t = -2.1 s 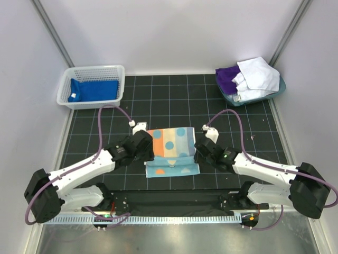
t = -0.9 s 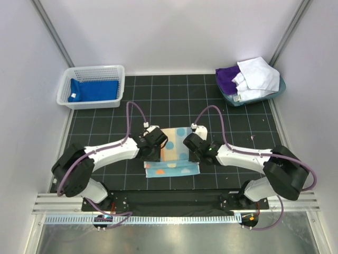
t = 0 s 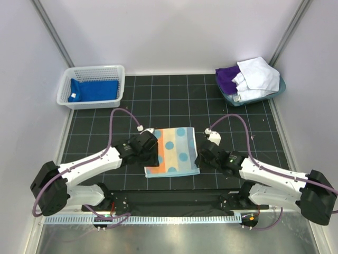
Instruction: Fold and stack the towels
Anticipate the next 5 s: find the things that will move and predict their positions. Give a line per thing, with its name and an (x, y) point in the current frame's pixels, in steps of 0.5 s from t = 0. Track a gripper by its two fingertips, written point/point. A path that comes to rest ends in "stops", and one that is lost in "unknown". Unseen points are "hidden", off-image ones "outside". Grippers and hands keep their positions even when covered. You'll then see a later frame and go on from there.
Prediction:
striped polka-dot towel: (172, 152) (172, 152) (172, 152) (172, 152) (173, 149) (174, 147) (174, 147) stops
robot's left gripper: (151, 164)/(159, 164) (147, 157)/(155, 156) (143, 135)/(151, 133) (141, 129)/(149, 128) (138, 127)/(147, 125) (145, 133)/(154, 132) (143, 130)/(152, 129) (143, 129)/(151, 127) (145, 126)/(153, 125) (146, 126)/(153, 124) (148, 124)/(154, 123)
robot's right gripper: (196, 162)/(199, 162) (191, 163)/(194, 163) (193, 130)/(197, 130) (192, 130)/(195, 130) (193, 129)/(196, 129) (195, 126)/(199, 127) (195, 126)/(199, 127) (195, 126)/(199, 127) (195, 126)/(198, 126) (194, 124)/(199, 124) (194, 123)/(198, 123)

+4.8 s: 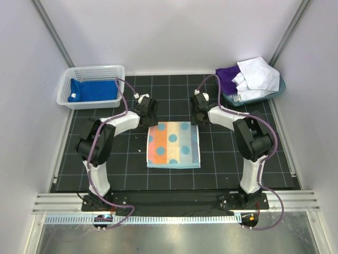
robot's left gripper: (148, 125)/(155, 123) (146, 124)/(152, 123) (146, 123)/(151, 122) (150, 121)/(150, 121) (149, 112)/(149, 112) (146, 129)/(146, 129) (145, 136)/(145, 136) (145, 142)/(145, 142) (139, 146)/(147, 144) (140, 135)/(148, 132) (143, 150)/(148, 149)
robot's right gripper: (194, 124)/(199, 124) (193, 121)/(196, 121) (193, 120)/(195, 120) (193, 120)/(194, 120) (195, 116)/(196, 116) (197, 129)/(197, 129) (196, 138)/(196, 138) (196, 146)/(197, 146) (195, 149)/(199, 149) (194, 142)/(199, 143) (191, 158)/(196, 158)

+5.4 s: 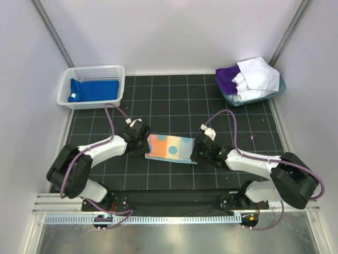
striped polka-dot towel: (171, 149) (176, 149) (178, 149) (178, 148) (167, 133) (150, 111) (127, 95) (114, 88) (104, 86) (97, 90) (97, 90)
robot's left gripper: (144, 152)/(148, 151) (143, 143)/(156, 141) (149, 150)/(161, 147) (156, 149)/(161, 147) (150, 130)/(150, 130) (138, 96)/(138, 96) (113, 83)/(113, 83) (99, 84)/(99, 84) (86, 82)/(86, 82) (71, 91)/(83, 88) (84, 87)/(97, 82)
robot's right gripper: (192, 157)/(196, 157) (197, 155)/(202, 156) (198, 154)/(203, 155) (198, 154)/(203, 155) (196, 147)/(205, 148) (198, 148)/(207, 148) (198, 150)/(207, 150) (197, 151)/(206, 151) stops

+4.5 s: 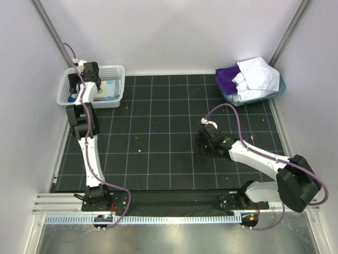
white towel: (256, 80) (256, 80) (256, 80) (256, 80) (256, 80) (256, 80) (256, 80) (255, 82) (234, 101) (205, 127) (196, 138)
robot's left gripper: (71, 91)/(84, 88) (85, 87)/(98, 82) (131, 101)/(146, 99) (155, 124)/(171, 128) (141, 137)/(157, 143) (141, 135)/(157, 141) (141, 136)/(158, 142) (142, 137)/(158, 143) (136, 135)/(154, 140) (133, 137)/(151, 139) (144, 154)/(160, 155)
robot's right gripper: (195, 155)/(204, 155) (195, 152)/(204, 152) (196, 127)/(206, 128) (228, 94)/(237, 98) (241, 91)/(249, 94) (245, 83)/(253, 87) (248, 86)/(251, 87) (250, 81)/(250, 81) (196, 91)/(197, 91) (183, 174)/(183, 174) (190, 183)/(190, 183)

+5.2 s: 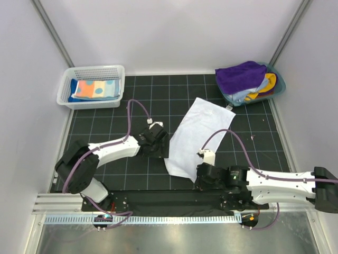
white towel: (197, 139) (198, 139) (186, 151) (175, 164) (174, 165) (173, 164) (173, 164) (173, 162) (174, 161) (175, 158) (178, 146)
robot's left gripper: (151, 155)/(167, 156) (171, 154)/(171, 154) (151, 163)/(151, 163) (142, 181)/(155, 181) (153, 136)/(164, 136) (157, 124)/(167, 126) (155, 121)/(165, 123) (157, 119)/(166, 120) (159, 117)/(162, 117) (157, 115)/(157, 115) (155, 106)/(155, 106)
robot's right gripper: (196, 183)/(196, 183) (200, 177)/(201, 177) (196, 184)/(196, 184) (193, 195)/(203, 190) (197, 140)/(207, 141) (197, 131)/(205, 133) (198, 130)/(205, 132) (196, 125)/(197, 125) (193, 119)/(194, 119) (195, 116)/(196, 116) (192, 98)/(193, 98)

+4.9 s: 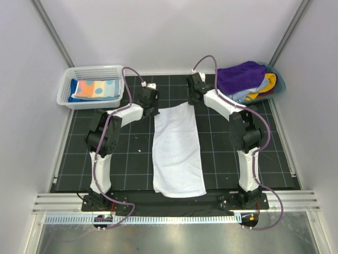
white towel: (178, 151) (176, 131) (175, 127) (176, 134) (176, 140) (176, 143) (176, 144) (176, 146) (176, 147) (176, 148) (177, 149)
robot's left gripper: (155, 112)/(155, 112) (155, 87)/(155, 87) (155, 84)/(155, 84) (157, 102)/(157, 102) (154, 120)/(154, 120) (150, 131)/(150, 131) (149, 139)/(149, 139) (151, 146)/(151, 146) (151, 149)/(151, 149) (151, 148)/(151, 148) (150, 158)/(150, 158)
robot's right gripper: (193, 103)/(194, 103) (195, 89)/(195, 89) (196, 87)/(196, 87) (200, 105)/(200, 105) (200, 128)/(200, 128) (199, 136)/(200, 136) (199, 141)/(200, 141) (201, 148)/(202, 148) (201, 149)/(202, 149) (202, 150)/(203, 151) (202, 158)/(205, 158)

